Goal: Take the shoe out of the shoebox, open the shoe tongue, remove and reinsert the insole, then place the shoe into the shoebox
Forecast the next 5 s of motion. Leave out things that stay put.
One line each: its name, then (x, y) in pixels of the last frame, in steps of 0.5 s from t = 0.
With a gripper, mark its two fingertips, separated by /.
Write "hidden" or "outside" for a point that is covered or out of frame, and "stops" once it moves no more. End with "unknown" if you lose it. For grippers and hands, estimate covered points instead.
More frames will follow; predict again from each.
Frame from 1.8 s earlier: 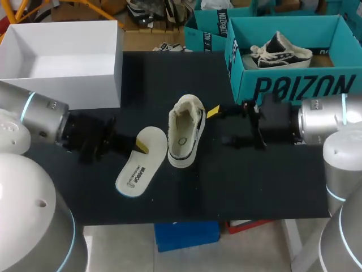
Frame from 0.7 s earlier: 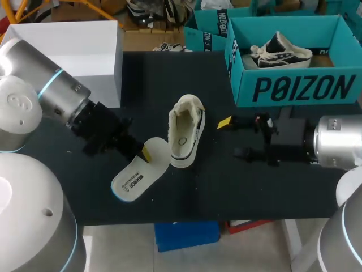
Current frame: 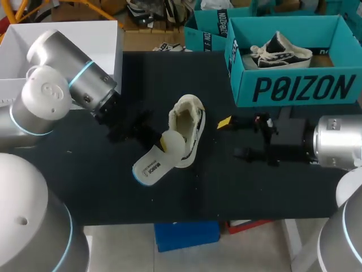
white insole with blue edge: (160, 158) (169, 148) (174, 144) (177, 142) (175, 143) (179, 141) (181, 139) (182, 136) (184, 132) stops
robot's left gripper: (166, 151)/(165, 152) (174, 142)/(172, 143) (180, 136)/(179, 137) (190, 128)/(179, 136) (188, 131)/(168, 144) (182, 142)/(171, 148) (175, 144)/(174, 145) (177, 140)/(176, 140) (180, 135)/(179, 136) (182, 134)/(180, 135) (182, 137)/(169, 145)

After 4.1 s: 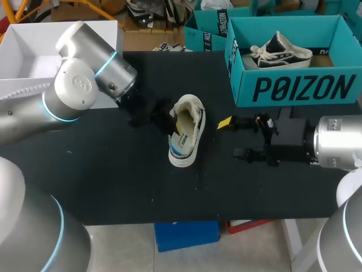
robot's left gripper: (181, 134)/(180, 135) (184, 133)/(179, 137) (180, 140)/(169, 146) (178, 147)/(176, 148) (179, 143)/(177, 144) (183, 140)/(181, 141) (185, 124)/(170, 132) (170, 130)/(168, 130) (173, 141)/(173, 141) (178, 147)/(178, 147) (181, 152)/(181, 152)

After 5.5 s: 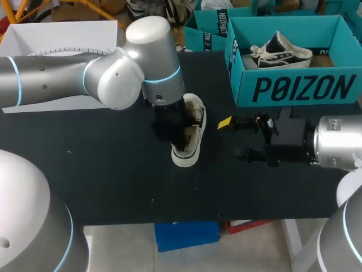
robot's left gripper: (184, 150)/(184, 150) (179, 130)/(173, 130) (166, 103)/(166, 103) (173, 93)/(173, 93) (189, 102)/(189, 102) (187, 117)/(187, 117) (183, 110)/(181, 111) (165, 104)/(157, 107) (173, 112)/(164, 114) (175, 120)/(165, 121) (178, 126)/(169, 126)

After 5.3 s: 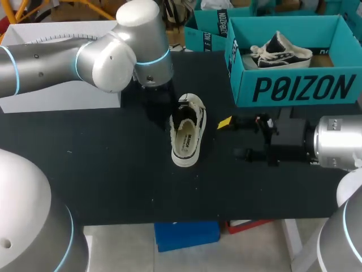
white insole with blue edge: (187, 133) (187, 133) (186, 131) (188, 103) (154, 75) (120, 48) (92, 51) (75, 53) hidden hidden hidden
black and white canvas shoe: (188, 130) (188, 130) (187, 128) (188, 98) (153, 71) (118, 45) (89, 48) (65, 45) (51, 35) (50, 45) (53, 63)
robot's left gripper: (177, 129)/(168, 130) (176, 131)/(173, 131) (177, 127)/(176, 127) (179, 97)/(178, 97) (162, 63)/(161, 63) (102, 47)/(101, 48) (62, 56)/(61, 57) (60, 56)/(59, 57) (47, 41)/(46, 42) (53, 50)/(53, 50) (56, 71)/(56, 71)

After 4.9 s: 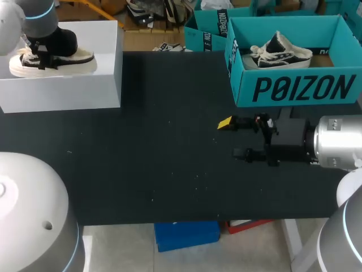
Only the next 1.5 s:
black and white canvas shoe: (53, 61) (54, 69) (54, 75) (55, 79)
robot's left gripper: (56, 67)/(56, 68) (58, 78)/(57, 79) (59, 80)/(59, 81) (61, 74)/(58, 86)

